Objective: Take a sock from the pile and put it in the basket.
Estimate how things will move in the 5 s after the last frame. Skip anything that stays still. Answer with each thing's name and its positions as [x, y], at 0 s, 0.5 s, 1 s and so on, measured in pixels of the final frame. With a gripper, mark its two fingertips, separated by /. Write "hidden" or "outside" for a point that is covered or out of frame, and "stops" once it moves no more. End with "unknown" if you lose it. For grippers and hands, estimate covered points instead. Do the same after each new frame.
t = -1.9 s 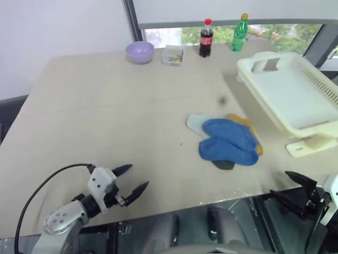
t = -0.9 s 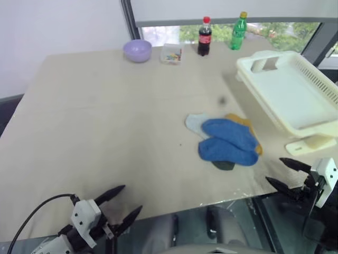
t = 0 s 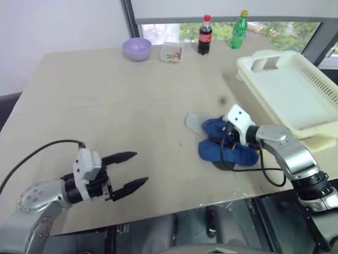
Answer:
blue sock: [231, 133] [228, 133] [215, 132] [161, 154] [154, 156] [154, 156] [154, 156] [150, 159] [136, 172] stops
left gripper: [137, 153]/[148, 178] [142, 154]/[152, 179] [142, 153]/[152, 178] [124, 157]/[135, 180] [119, 159]/[129, 182] [119, 153]/[129, 175] [119, 156]/[128, 178] [116, 157]/[126, 179] [104, 161]/[114, 183] [110, 149]/[120, 173] [123, 147]/[131, 170]
right gripper: [219, 118]/[208, 137] [211, 128]/[210, 130] [198, 126]/[196, 128] [145, 149]/[144, 152] [153, 137]/[148, 159] [168, 141]/[162, 158] [177, 154]/[175, 158] [174, 156]/[173, 160] [162, 164]/[161, 167] [202, 135]/[198, 152] [214, 143]/[212, 153]

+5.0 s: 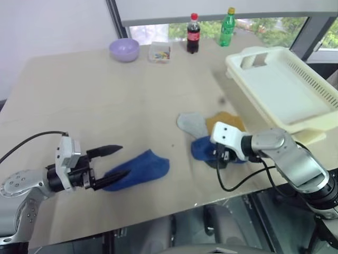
blue sock: [222, 149] [222, 149] [221, 150] [213, 144] [186, 135] [151, 137] [135, 139] stops
left gripper: [123, 147]/[131, 170] [123, 147]/[131, 171] [123, 148]/[131, 171] [125, 148]/[133, 171] [125, 150]/[133, 173] [116, 148]/[126, 170] [102, 139]/[117, 157] [106, 129]/[121, 143] [107, 130]/[122, 142] [108, 131]/[123, 142] [106, 134]/[121, 142]
right gripper: [214, 143]/[212, 153] [213, 147]/[212, 153] [209, 148]/[208, 152] [200, 137]/[199, 141] [174, 129]/[173, 133] [142, 133]/[141, 138] [132, 121]/[128, 141] [158, 131]/[155, 140] [159, 137]/[157, 140] stops

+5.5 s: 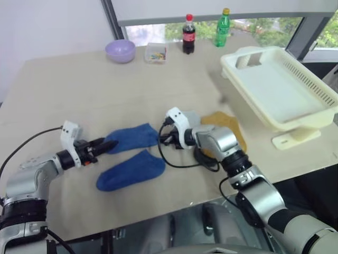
blue sock: [132, 171] [131, 172] [131, 172] [130, 173] [130, 173] [131, 172] [132, 171] [132, 171] [132, 171] [134, 171] [144, 160]
blue sock: [134, 139] [132, 139] [132, 140] [131, 141] [131, 142] [126, 149] [123, 164] [125, 171] [130, 171] [134, 170] [144, 159]
left gripper: [105, 139]/[118, 141] [103, 138]/[117, 144] [99, 138]/[114, 145] [97, 139]/[109, 145] [102, 146]/[107, 148] [98, 156]/[101, 157] [94, 172]/[96, 173] [95, 180]/[98, 181] [101, 180]/[104, 181] [105, 178]/[108, 179] [116, 164]/[119, 165]
right gripper: [159, 138]/[157, 140] [159, 138]/[157, 140] [159, 138]/[157, 140] [158, 138]/[157, 140] [160, 137]/[158, 139] [156, 143]/[154, 145] [152, 153]/[151, 156] [154, 160]/[152, 162] [160, 158]/[156, 163] [172, 152]/[160, 167] [166, 133]/[161, 157]

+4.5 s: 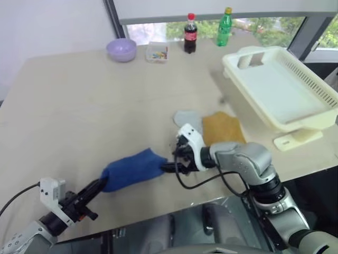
blue sock: [134, 171] [144, 160] [154, 153] [156, 150] [157, 149] [159, 148] [163, 145] [169, 145] [175, 145] [176, 147] [177, 148]
blue sock: [134, 170] [144, 159] [153, 152] [156, 149] [157, 148] [159, 147] [163, 145] [169, 145] [175, 144] [176, 146] [177, 147]
left gripper: [105, 178]/[108, 179] [116, 164]/[119, 165] [126, 156]/[129, 158] [127, 147]/[136, 151] [127, 144]/[141, 148] [147, 148]/[154, 152] [157, 139]/[159, 141] [164, 138]/[166, 140] [171, 137]/[173, 139] [169, 143]/[172, 146] [167, 147]/[170, 151]
right gripper: [172, 152]/[160, 167] [166, 133]/[161, 157] [164, 130]/[157, 154] [165, 140]/[162, 149] [165, 144]/[163, 147] [165, 144]/[164, 148] [167, 145]/[165, 148] [171, 145]/[169, 149] [174, 146]/[173, 150] [180, 144]/[176, 152] [186, 142]/[178, 154]

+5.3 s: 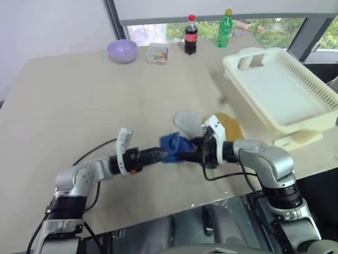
blue sock: [177, 148] [177, 148] [177, 148] [178, 148] [176, 148] [174, 149] [173, 149] [175, 139] [176, 129] [196, 106] [256, 96]
blue sock: [177, 148] [177, 147] [177, 148] [178, 147] [176, 148] [174, 148] [173, 148] [175, 139] [176, 129] [196, 106] [256, 96]
left gripper: [165, 150]/[168, 154] [167, 148]/[170, 153] [172, 148]/[175, 152] [175, 147]/[179, 151] [174, 148]/[178, 152] [171, 149]/[175, 153] [171, 148]/[174, 152] [161, 145]/[166, 153] [152, 142]/[158, 153] [174, 120]/[186, 139] [187, 109]/[200, 129]
right gripper: [189, 141]/[179, 156] [186, 145]/[176, 155] [184, 149]/[177, 156] [180, 151]/[176, 156] [174, 149]/[172, 152] [171, 147]/[170, 150] [170, 150]/[168, 153] [175, 141]/[174, 144] [180, 132]/[179, 134] [198, 110]/[197, 112] [256, 99]/[255, 101]

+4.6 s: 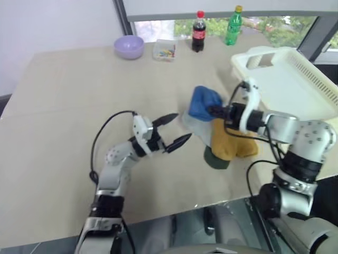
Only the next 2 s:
blue sock: [205, 104] [268, 94] [291, 98] [290, 105] [290, 105]
blue sock: [205, 104] [268, 94] [292, 98] [292, 105] [293, 105]
left gripper: [178, 114]/[192, 133] [189, 108]/[202, 128] [190, 106]/[203, 126] [164, 121]/[179, 137] [142, 140]/[158, 153]
right gripper: [208, 108]/[206, 111] [269, 96]/[268, 99] [302, 98]/[301, 101] [281, 109]/[269, 120] [259, 129]/[240, 143]

